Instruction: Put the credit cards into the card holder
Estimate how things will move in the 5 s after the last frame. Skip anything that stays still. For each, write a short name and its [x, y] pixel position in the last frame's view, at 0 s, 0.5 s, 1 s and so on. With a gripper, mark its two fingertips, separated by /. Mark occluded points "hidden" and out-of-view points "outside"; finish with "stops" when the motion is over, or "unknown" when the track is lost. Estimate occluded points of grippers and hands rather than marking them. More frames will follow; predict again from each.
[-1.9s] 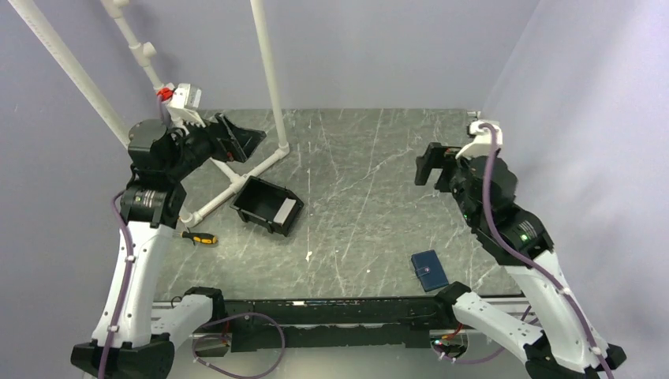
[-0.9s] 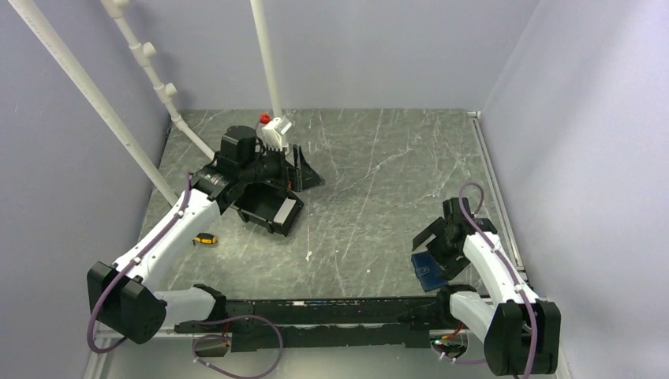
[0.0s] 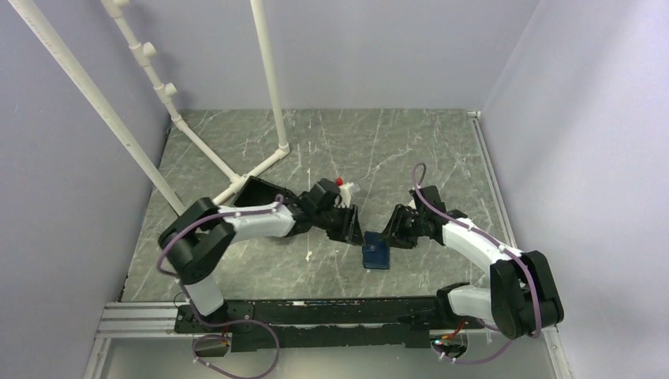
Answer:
blue card holder: [376, 250] [377, 250] [374, 247] [373, 243] [374, 244] [375, 245] [374, 244] [369, 240] [364, 236] stops
robot's left gripper: [358, 242]/[365, 242] [364, 252]/[365, 252] [362, 251]/[362, 251] [355, 244]/[370, 244] [366, 236]/[373, 236] [366, 239]/[374, 239] [367, 240]/[373, 240] [350, 255]/[351, 255] [337, 242]/[343, 244] [343, 241]/[355, 243] [343, 240]/[349, 241]
robot's right gripper: [379, 238]/[387, 243] [383, 244]/[396, 250] [376, 247]/[379, 249] [376, 243]/[376, 243] [377, 244]/[377, 244] [378, 244]/[379, 245] [379, 244]/[380, 244] [374, 238]/[374, 238] [367, 235]/[368, 235] stops

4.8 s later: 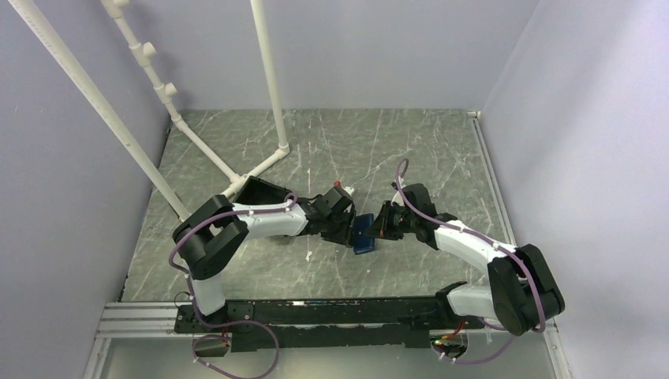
blue card holder: [364, 233] [364, 231] [367, 230] [370, 230] [371, 230] [372, 230] [371, 227] [370, 227] [368, 225] [375, 223] [381, 223]
robot's left gripper: [342, 241]/[351, 242] [344, 238]/[344, 238] [357, 226]/[357, 226] [360, 226]/[360, 226] [359, 227]/[359, 227] [358, 227]/[358, 227] [352, 227]/[352, 227] [349, 230]/[349, 230] [346, 231]/[356, 232] [345, 226]/[358, 227] [354, 213]/[367, 216]
robot's right gripper: [367, 233]/[368, 233] [371, 218]/[388, 220] [360, 226]/[383, 226] [368, 224]/[384, 226] [368, 226]/[384, 228] [371, 227]/[382, 229] [371, 227]/[383, 229] [373, 226]/[378, 227] [375, 223]/[378, 225] [393, 229]/[406, 237] [377, 219]/[392, 224]

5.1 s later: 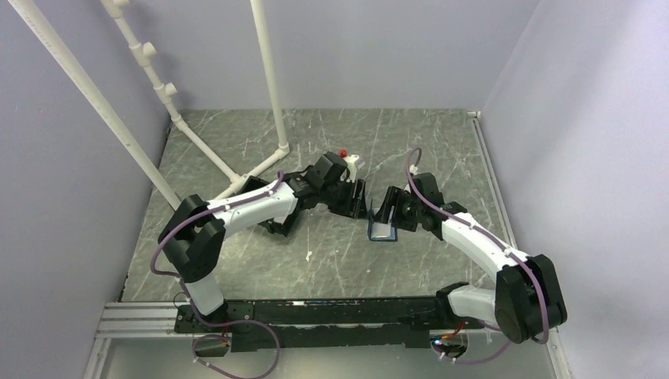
blue card holder: [382, 223] [382, 223] [378, 222] [375, 220] [367, 220] [362, 221] stops
robot's left gripper: [355, 213]/[368, 216] [358, 224]/[371, 227] [360, 223]/[371, 225] [358, 231]/[364, 232] [345, 231]/[355, 233] [334, 220]/[346, 222] [334, 218]/[345, 219] [348, 218]/[350, 218] [348, 218]/[348, 218] [352, 220]/[352, 220] [352, 223]/[352, 223]
robot's right gripper: [375, 218]/[392, 223] [379, 220]/[395, 229] [375, 220]/[391, 229] [371, 215]/[381, 222] [353, 214]/[364, 222] [343, 214]/[354, 224] [339, 202]/[349, 211] [344, 218]/[346, 220] [352, 222]/[357, 224] [366, 220]/[380, 222] [366, 221]/[375, 221]

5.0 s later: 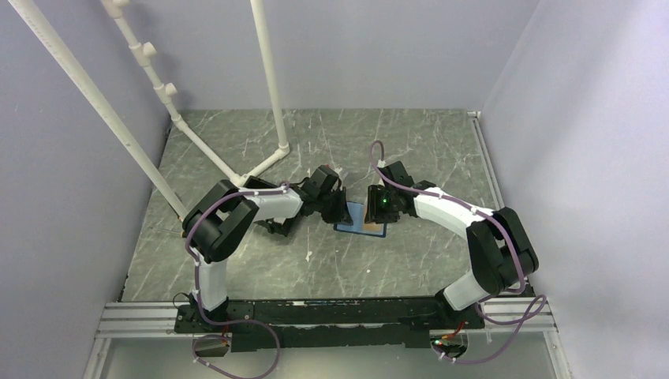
robot's left gripper: [352, 223]/[352, 223] [351, 225]/[351, 225] [351, 225]/[351, 225] [352, 226]/[352, 226] [352, 226]/[352, 226] [357, 215]/[359, 215] [349, 222]/[349, 222] [337, 207]/[356, 207] [272, 200]/[297, 198] [270, 206]/[294, 202] [273, 213]/[296, 210]
robot's right gripper: [366, 221]/[375, 221] [360, 214]/[381, 213] [369, 219]/[383, 218] [375, 217]/[384, 217] [374, 218]/[389, 217] [369, 215]/[381, 215] [372, 220]/[378, 220] [370, 212]/[379, 212] [352, 221]/[361, 221] [352, 233]/[361, 232] [361, 224]/[370, 223]

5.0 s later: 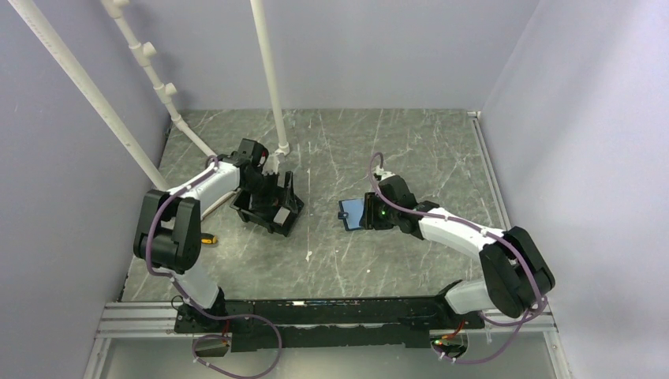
silver credit card: [282, 210] [282, 210] [286, 211] [289, 212] [290, 213] [289, 211] [285, 207] [293, 182] [331, 188] [355, 204] [356, 212]
robot's left gripper: [274, 213]/[297, 211] [280, 211]/[300, 208] [284, 211]/[298, 209] [287, 213]/[295, 211] [289, 213]/[292, 212] [289, 213]/[290, 213] [285, 208]/[285, 208] [278, 176]/[278, 176] [340, 194]/[340, 194] [352, 203]/[352, 203] [352, 212]/[352, 212]
robot's right gripper: [361, 223]/[370, 222] [362, 225]/[371, 224] [362, 225]/[371, 224] [362, 225]/[371, 224] [361, 226]/[370, 225] [361, 226]/[370, 226] [361, 227]/[370, 226] [373, 218]/[383, 218] [375, 211]/[388, 213] stops

